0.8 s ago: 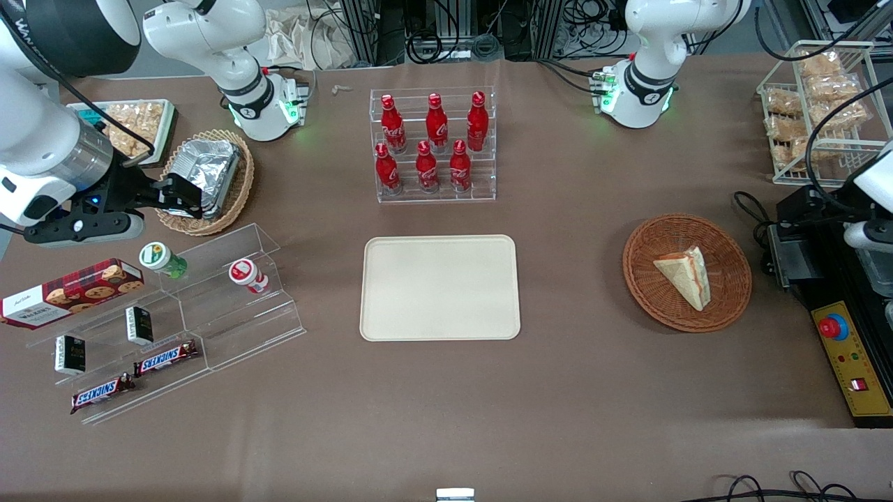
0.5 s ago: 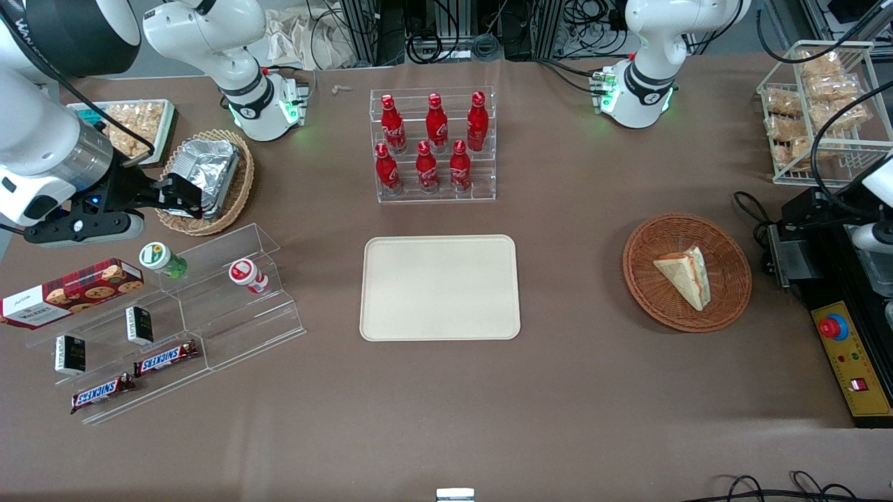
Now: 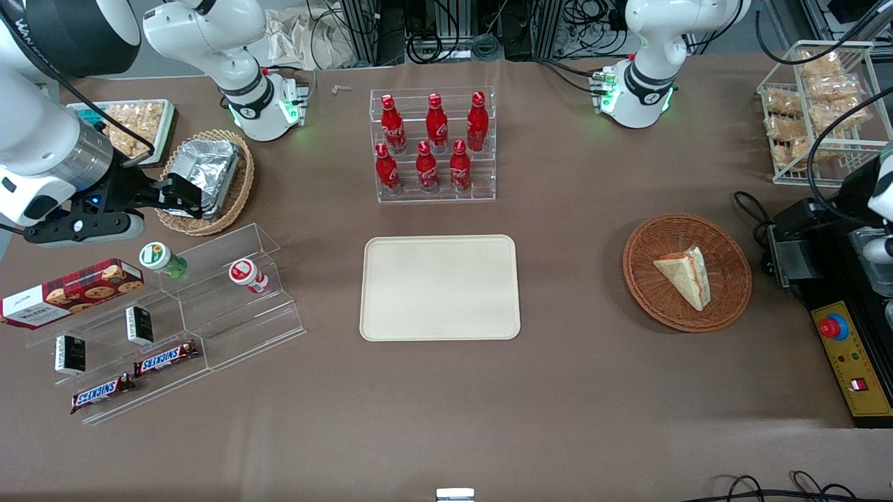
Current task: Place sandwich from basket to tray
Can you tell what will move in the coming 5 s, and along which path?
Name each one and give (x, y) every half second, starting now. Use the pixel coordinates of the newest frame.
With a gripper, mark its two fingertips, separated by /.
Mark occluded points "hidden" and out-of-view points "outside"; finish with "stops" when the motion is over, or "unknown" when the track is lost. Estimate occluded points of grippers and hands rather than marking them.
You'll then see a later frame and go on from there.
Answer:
triangular sandwich: (687, 276) (687, 276) (687, 276) (687, 276) (687, 276) (687, 276) (687, 276) (687, 276) (687, 277) (700, 271) (708, 253)
gripper: (776, 238)/(832, 231) (757, 248)/(806, 234) (736, 255)/(777, 236) (716, 261)/(753, 242) (698, 266)/(732, 247) (689, 271)/(722, 252) (680, 274)/(711, 256) (667, 279)/(696, 263) (672, 283)/(689, 272) (688, 273)/(698, 266) (710, 246)/(719, 241)

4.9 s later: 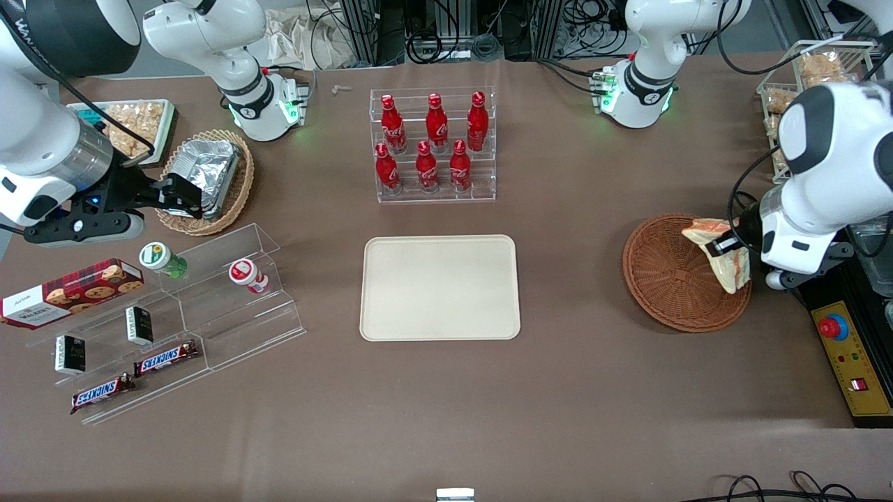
triangular sandwich: (721, 252) (634, 258) (547, 263) (500, 284) (495, 298) stops
gripper: (713, 250)/(722, 245) (630, 227)/(641, 225) (532, 239)/(542, 240) (494, 269)/(502, 271) (488, 289)/(496, 290) (482, 294)/(505, 297) (473, 301)/(511, 304) (491, 320)/(535, 315) (590, 308)/(639, 298) (718, 268)/(773, 261) (732, 248)/(786, 245)

